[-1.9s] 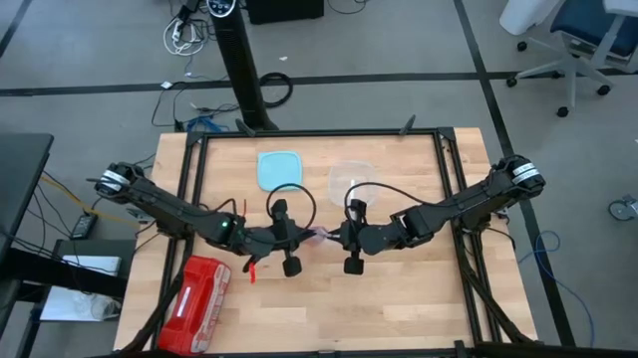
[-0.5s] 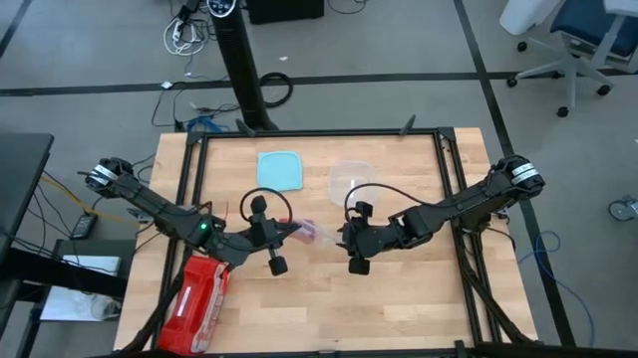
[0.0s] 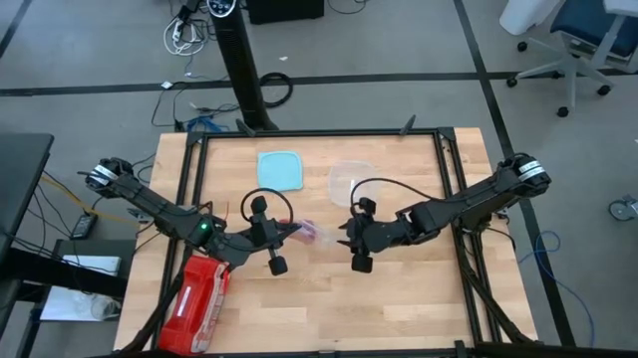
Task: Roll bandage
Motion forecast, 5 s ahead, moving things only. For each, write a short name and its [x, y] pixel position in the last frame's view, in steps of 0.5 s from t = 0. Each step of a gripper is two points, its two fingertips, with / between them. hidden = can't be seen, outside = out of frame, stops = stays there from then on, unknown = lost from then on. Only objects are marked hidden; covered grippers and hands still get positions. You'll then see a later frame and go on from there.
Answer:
pink bandage in clear bag: [310, 233] [314, 239] [319, 253] [327, 252] [333, 245] [333, 245] [332, 246] [332, 246] [332, 246] [328, 244] [327, 243]
robot's left gripper: [301, 226]/[301, 226] [307, 233]/[307, 233] [316, 245]/[316, 245] [323, 245]/[323, 245] [329, 238]/[329, 238] stops
robot's right gripper: [338, 241]/[339, 229] [331, 242]/[332, 229] [332, 247]/[333, 235] [333, 250]/[334, 238] [349, 241]/[352, 230] [351, 248]/[352, 236] [347, 249]/[348, 236] [342, 247]/[343, 235] [342, 249]/[343, 236] [338, 246]/[339, 234] [340, 240]/[340, 239]

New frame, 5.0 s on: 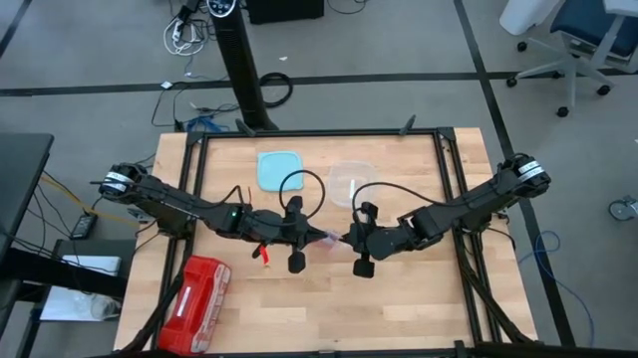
pink bandage in clear bag: [327, 243] [325, 244] [340, 213] [344, 186] [347, 186] [346, 185] [344, 185] [344, 191] [349, 202] [354, 208] [355, 207]
clear plastic container: [353, 184] [353, 184] [353, 184] [353, 184] [352, 184] [349, 185] [348, 186] [350, 188] [353, 199] [356, 205] [356, 205]
robot's left gripper: [327, 236]/[327, 236] [325, 221]/[327, 233] [315, 206]/[320, 220] stops
robot's right gripper: [340, 240]/[340, 239] [341, 239]/[341, 239] [356, 208]/[356, 208] [366, 169]/[366, 169] [363, 186]/[364, 186] [360, 170]/[360, 170] [350, 173]/[350, 172] [348, 185]/[348, 178] [352, 191]/[352, 185] [358, 192]/[358, 182] [352, 197]/[351, 187]

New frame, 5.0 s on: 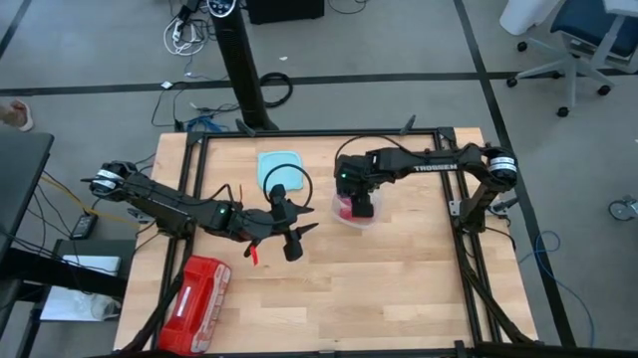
robot's left gripper: [314, 210]/[318, 223] [314, 211]/[318, 224] [314, 211]/[318, 224] [314, 212]/[318, 225] [314, 214]/[318, 227] [315, 214]/[318, 227] [314, 214]/[318, 227] [310, 215]/[314, 228] [302, 227]/[304, 240] [278, 196]/[282, 205] [274, 189]/[279, 197]
robot's right gripper: [352, 197]/[351, 187] [348, 192]/[349, 183] [342, 190]/[348, 184] [338, 190]/[345, 186] [343, 188]/[351, 185] [354, 191]/[362, 188] [347, 190]/[354, 185] [337, 192]/[342, 186] [335, 205]/[341, 196] [326, 213]/[329, 202] [320, 187]/[323, 178]

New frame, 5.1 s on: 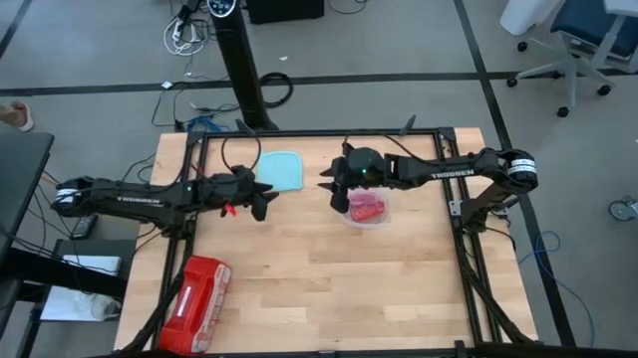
robot's left gripper: [273, 188]/[279, 194] [271, 183]/[277, 189] [266, 180]/[273, 186] [261, 174]/[268, 179] [260, 172]/[267, 177] [261, 167]/[269, 172] [257, 158]/[265, 161] [255, 163]/[263, 166] [260, 169]/[268, 172] stops
robot's right gripper: [318, 185]/[320, 176] [312, 193]/[313, 184] [297, 184]/[298, 175] [297, 178]/[299, 169] [299, 175]/[301, 168] [302, 176]/[304, 169] [302, 178]/[304, 171] [302, 183]/[303, 175] [308, 188]/[309, 180] [309, 184]/[310, 176] [309, 179]/[311, 171]

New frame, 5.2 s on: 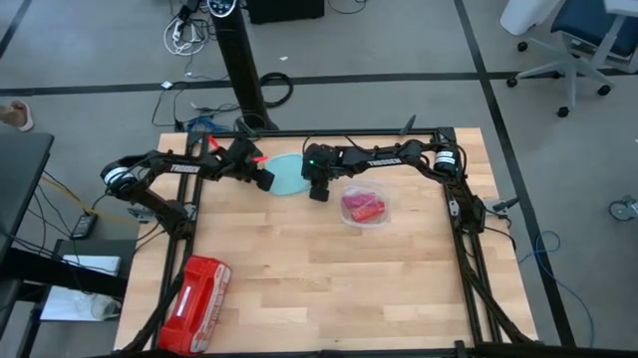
light blue lid: [288, 173] [290, 181] [294, 189] stops
robot's left gripper: [266, 175]/[273, 179] [270, 181]/[277, 185] [280, 195]/[284, 199] [286, 181]/[291, 184] [271, 177]/[278, 180] [272, 178]/[278, 180] [273, 179]/[280, 181] [276, 181]/[282, 184] stops
robot's right gripper: [312, 180]/[313, 172] [311, 193]/[311, 185] [311, 198]/[310, 189] [312, 197]/[311, 189] [312, 199]/[310, 191] [324, 202]/[323, 193] [326, 207]/[326, 198] stops

